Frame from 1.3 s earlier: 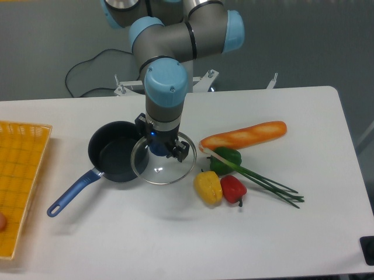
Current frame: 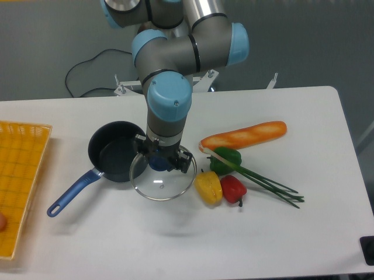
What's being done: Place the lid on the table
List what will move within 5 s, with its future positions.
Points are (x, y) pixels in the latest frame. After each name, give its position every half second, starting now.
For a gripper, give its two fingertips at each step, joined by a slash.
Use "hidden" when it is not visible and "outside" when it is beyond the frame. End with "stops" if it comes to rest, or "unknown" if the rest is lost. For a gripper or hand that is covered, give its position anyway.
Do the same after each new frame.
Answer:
glass lid with blue knob: (162, 174) (165, 194) (163, 204) (160, 210) (159, 214) (159, 218) stops
gripper: (168, 169)/(150, 162) (170, 189)/(151, 185) (169, 197)/(151, 194) (166, 201)/(148, 198) (165, 207)/(146, 203) (166, 211)/(147, 207) (168, 211)/(149, 207) (168, 213)/(148, 209) (167, 213)/(147, 209) (168, 213)/(146, 208) (173, 213)/(143, 206)

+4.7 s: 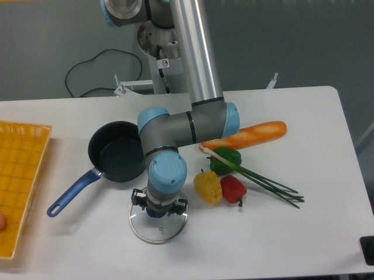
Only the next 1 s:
gripper: (168, 213)/(146, 208) (176, 216)/(145, 209) (184, 212)/(155, 198)

